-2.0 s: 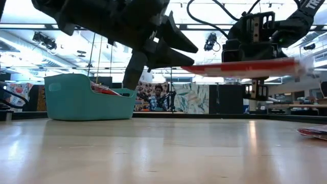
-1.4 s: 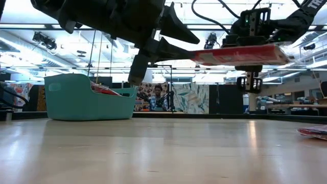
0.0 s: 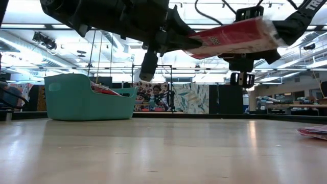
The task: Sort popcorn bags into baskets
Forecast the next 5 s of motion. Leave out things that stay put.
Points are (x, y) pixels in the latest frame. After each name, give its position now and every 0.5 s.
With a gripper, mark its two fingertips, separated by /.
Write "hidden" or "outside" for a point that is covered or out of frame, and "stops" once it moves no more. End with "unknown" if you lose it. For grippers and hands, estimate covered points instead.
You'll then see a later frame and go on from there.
red popcorn bag: (232, 39) (190, 43) (148, 47) (132, 63) (114, 67) (105, 77) (105, 82) (108, 87) (108, 90) stops
robot's left gripper: (203, 40)/(202, 43) (172, 29)/(172, 32) (135, 43)/(135, 45) (122, 58)/(123, 60) (106, 62)/(106, 63) (96, 75)/(96, 76) (98, 78)/(98, 79) (105, 79)/(105, 83) (123, 84)/(124, 86) (123, 88)/(125, 92) (121, 89)/(121, 92)
robot's right gripper: (226, 44)/(225, 57) (222, 64)/(223, 74) (221, 52)/(221, 61) stops

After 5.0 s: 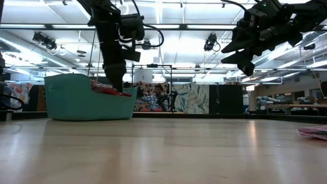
red popcorn bag: (107, 91) (103, 91) (99, 91) stops
red popcorn bag: (317, 133) (317, 133) (317, 133) (317, 133) (317, 133) (317, 133) (317, 133) (303, 130) (280, 126) (271, 125) (271, 125)
robot's left gripper: (121, 89)/(121, 92) (105, 87)/(103, 92) (94, 83)/(91, 88) (100, 81)/(97, 85) (141, 75)/(138, 75) (159, 60)/(157, 58) (180, 64)/(178, 64) (183, 74)/(180, 73) (192, 80)/(192, 79) (217, 93)/(220, 93) (222, 111)/(226, 113)
robot's right gripper: (222, 52)/(222, 60) (221, 51)/(221, 60) (221, 50)/(221, 59) (223, 51)/(222, 60) (263, 65)/(260, 75) outside/(320, 82) outside outside (260, 97)/(255, 95) (278, 101)/(269, 98) (281, 114)/(265, 107)

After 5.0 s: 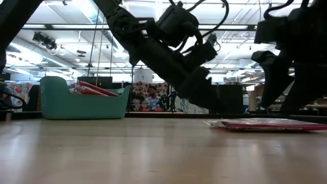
red popcorn bag: (271, 125) (271, 121) (270, 120) (264, 116) (264, 101) (260, 78) (257, 70) (254, 68) (249, 65) (243, 61) (241, 59)
robot's left gripper: (222, 111)/(226, 113) (214, 127)/(217, 131) (213, 128)/(216, 132) (212, 127)/(215, 131) (209, 90)/(207, 97) (216, 76)/(217, 85) (214, 73)/(215, 78) (218, 74)/(219, 82) (210, 76)/(210, 83) (218, 70)/(219, 76) (218, 70)/(219, 73)
robot's right gripper: (281, 114)/(265, 107) (283, 124)/(264, 113) (275, 132)/(257, 117) (257, 119)/(254, 115) (263, 100)/(263, 100) (249, 66)/(248, 66) (247, 61)/(247, 61) (246, 60)/(246, 60) (240, 56)/(240, 56) (231, 48)/(231, 48) (231, 48)/(231, 48)

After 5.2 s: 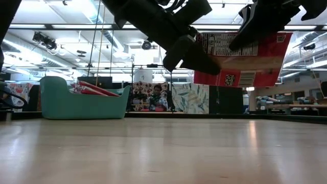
red popcorn bag: (241, 59) (217, 61) (175, 47) (127, 45) (103, 54) (97, 69) (97, 76) (98, 82) (99, 86) stops
robot's left gripper: (218, 71)/(218, 72) (199, 69)/(199, 70) (160, 53)/(160, 54) (112, 51)/(112, 52) (91, 49)/(91, 51) (87, 70)/(86, 72) (88, 75)/(87, 76) (88, 77)/(87, 81) (72, 69)/(72, 73) (111, 78)/(111, 78) (123, 38)/(123, 35)
robot's right gripper: (232, 48)/(232, 48) (243, 44)/(240, 46) (252, 48)/(249, 49) (238, 39)/(237, 38) (231, 39)/(230, 38) (221, 33)/(220, 34) (220, 35)/(219, 35) (221, 34)/(219, 35) (220, 33)/(218, 34) (220, 33)/(218, 34) (225, 39)/(222, 42)

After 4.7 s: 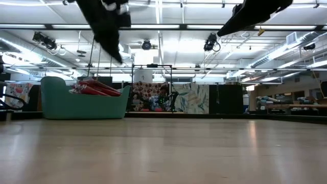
robot's left gripper: (120, 67)/(120, 67) (121, 38)/(120, 35) (112, 39)/(111, 35) (103, 47)/(103, 43) (98, 40)/(98, 36) stops
robot's right gripper: (222, 34)/(219, 36) (229, 40)/(227, 44) (241, 38)/(239, 43) (251, 45)/(250, 51) (249, 39)/(249, 45) (248, 54)/(248, 58) stops

